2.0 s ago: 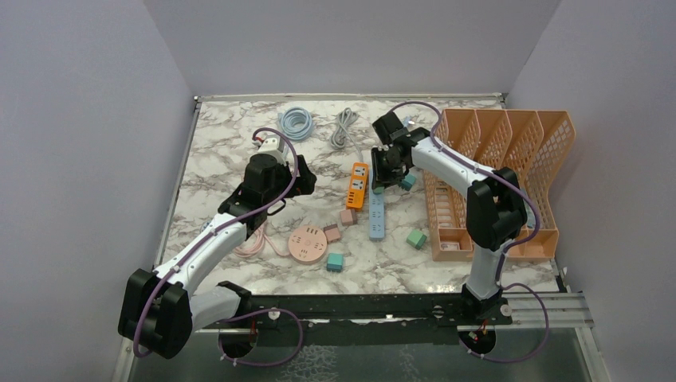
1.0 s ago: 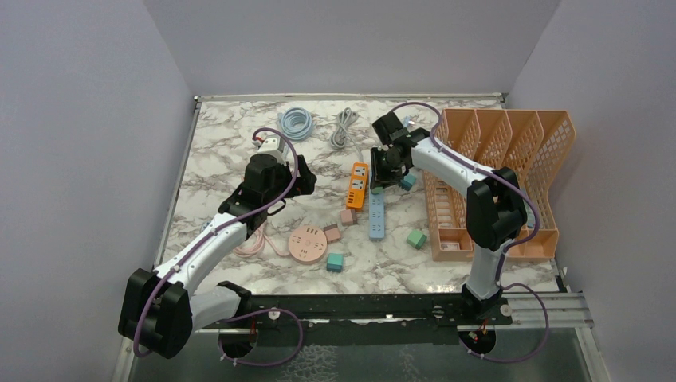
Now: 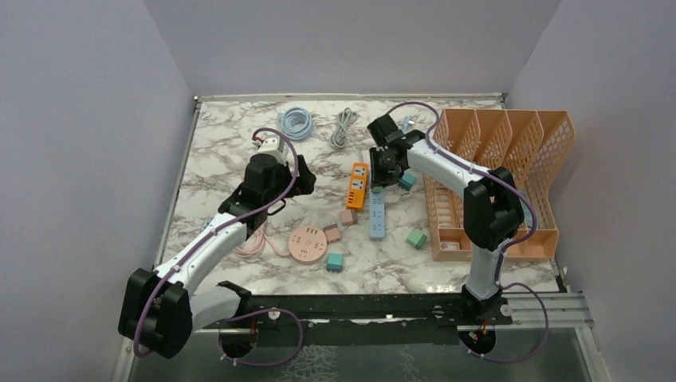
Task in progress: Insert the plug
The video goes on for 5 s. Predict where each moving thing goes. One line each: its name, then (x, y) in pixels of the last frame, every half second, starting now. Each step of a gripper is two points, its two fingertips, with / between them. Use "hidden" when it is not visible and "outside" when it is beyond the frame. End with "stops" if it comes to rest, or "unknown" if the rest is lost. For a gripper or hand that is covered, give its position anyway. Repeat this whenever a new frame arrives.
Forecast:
teal plug: (408, 183) (408, 183) (408, 183) (408, 183) hidden hidden hidden (391, 171) (383, 177) stops
robot's left gripper: (286, 178)/(314, 176) (285, 178)/(313, 176) (285, 178)/(313, 176) (285, 174)/(314, 173) (291, 165)/(320, 166) (296, 164)/(324, 167) (297, 162)/(325, 165) (301, 167)/(328, 168) (324, 191)/(347, 190) (363, 196)/(387, 196) (363, 183)/(381, 181)
robot's right gripper: (375, 186)/(382, 186) (373, 188)/(380, 188) (374, 191)/(381, 191) (369, 185)/(385, 186) (392, 184)/(409, 186) (401, 187)/(418, 192) (397, 178)/(415, 184) (397, 178)/(408, 181) (380, 168)/(390, 174) (376, 180)/(383, 189) (375, 181)/(380, 192)

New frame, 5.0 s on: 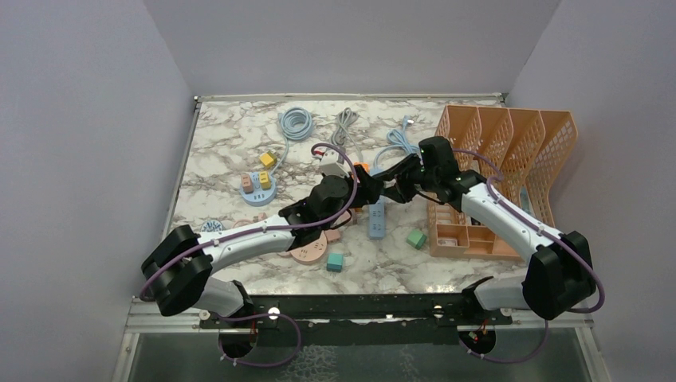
teal plug: (379, 180) (377, 179) (376, 179) (376, 179) (374, 187) (375, 203) (375, 212) (373, 209) (368, 203) (355, 193) (352, 194)
robot's left gripper: (362, 184)/(381, 181) (365, 187)/(383, 186) (375, 186)/(381, 186) (371, 179)/(376, 179) (366, 176)/(366, 176) (340, 203)/(351, 204) (335, 208)/(349, 208) (332, 206)/(347, 206) (328, 208)/(347, 208) (332, 193)/(349, 194) (343, 193)/(352, 192)
robot's right gripper: (374, 179)/(379, 190) (373, 175)/(377, 187) (372, 176)/(377, 187) (370, 168)/(387, 182) (375, 160)/(388, 163) (378, 196)/(395, 199) (366, 217)/(386, 212) (372, 214)/(385, 208) (364, 197)/(376, 198) (352, 185)/(359, 196) (344, 188)/(349, 200)

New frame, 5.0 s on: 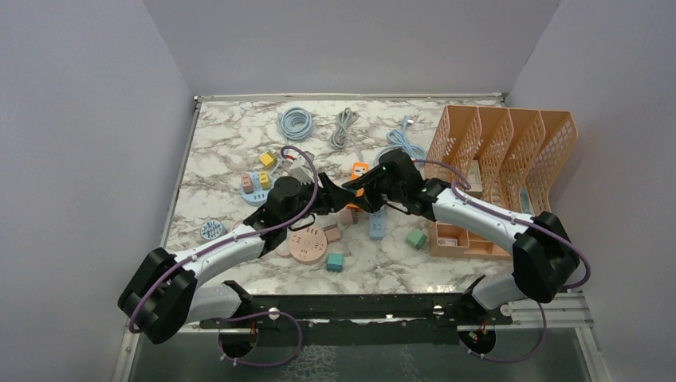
teal plug: (352, 194) (351, 195) (359, 199) (366, 206) (368, 206) (370, 204) (383, 204) (379, 202) stops
robot's left gripper: (343, 194)/(353, 193) (343, 193)/(349, 192) (351, 197)/(355, 200) (361, 200)/(361, 206) (360, 205)/(359, 211) (356, 195)/(360, 211) (315, 205)/(337, 207) (303, 203)/(325, 203) stops
robot's right gripper: (344, 187)/(350, 199) (338, 185)/(352, 205) (361, 180)/(380, 179) (368, 215)/(377, 200) (362, 219)/(364, 211) (362, 212)/(363, 208) (381, 209)/(387, 209) (376, 199)/(384, 199) stops

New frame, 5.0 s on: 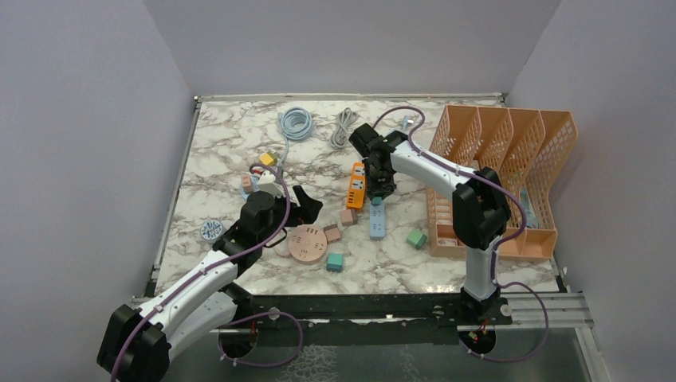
green plug: (417, 238) (417, 238) (417, 238) (417, 238) (417, 238) (416, 242) (410, 243) (401, 232) (380, 217) (374, 213) (371, 210)
robot's left gripper: (298, 203)/(321, 202) (297, 203)/(320, 201) (297, 203)/(320, 202) (297, 204)/(321, 203) (300, 198)/(324, 196) (303, 198)/(326, 197) (303, 198)/(326, 198) (305, 200)/(329, 200) (322, 205)/(342, 208) (348, 216)/(368, 221) (363, 206)/(376, 207)
robot's right gripper: (375, 198)/(382, 198) (375, 202)/(382, 201) (374, 202)/(381, 202) (372, 199)/(394, 199) (397, 222)/(419, 223) (396, 234)/(420, 233) (402, 253)/(419, 253) (397, 239)/(410, 242) (374, 210)/(382, 219) (367, 207)/(371, 219) (365, 205)/(368, 218)

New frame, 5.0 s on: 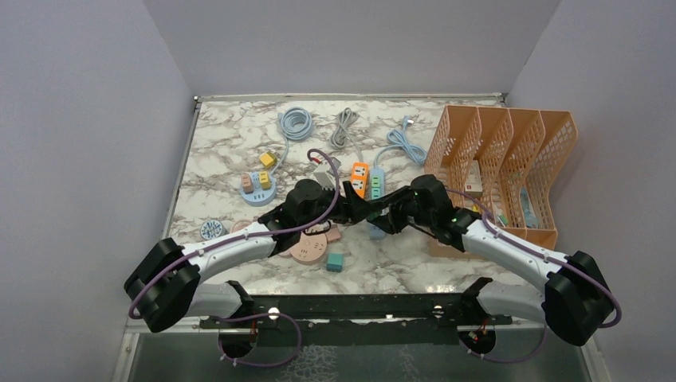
robot's left gripper: (362, 205)/(375, 207) (362, 209)/(373, 210) (359, 209)/(371, 210) (361, 207)/(365, 207) (355, 207)/(358, 209) (362, 206)/(361, 211) (361, 209)/(361, 213) (359, 199)/(363, 211) (309, 204)/(331, 207) (278, 192)/(303, 191) (277, 191)/(302, 190)
robot's right gripper: (364, 206)/(367, 218) (363, 204)/(366, 217) (357, 198)/(360, 211) (355, 198)/(361, 217) (372, 199)/(383, 207) (371, 212)/(374, 202) (366, 209)/(365, 204) (364, 205)/(365, 202) (381, 211)/(388, 211) stops

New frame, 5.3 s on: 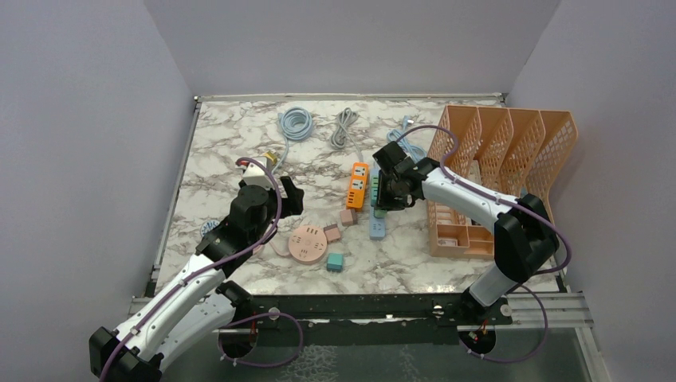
pink plug: (348, 217) (348, 217) (348, 217) (348, 217) (348, 217) (348, 217) (348, 217) (348, 217) (348, 217) (345, 203) (343, 187)
robot's left gripper: (276, 191)/(301, 190) (276, 191)/(301, 190) (276, 191)/(301, 190) (275, 191)/(301, 189) (276, 192)/(301, 190) (280, 195)/(309, 194) (284, 198)/(311, 196) (269, 195)/(296, 190) (269, 197)/(296, 191) (281, 195)/(309, 194) (316, 191)/(335, 212)
robot's right gripper: (378, 207)/(386, 208) (376, 207)/(383, 208) (374, 208)/(382, 208) (373, 212)/(381, 212) (374, 210)/(382, 211) (369, 204)/(389, 205) (350, 196)/(368, 194) (339, 216)/(358, 212) (342, 218)/(355, 215) (337, 200)/(350, 199) (339, 190)/(348, 191)

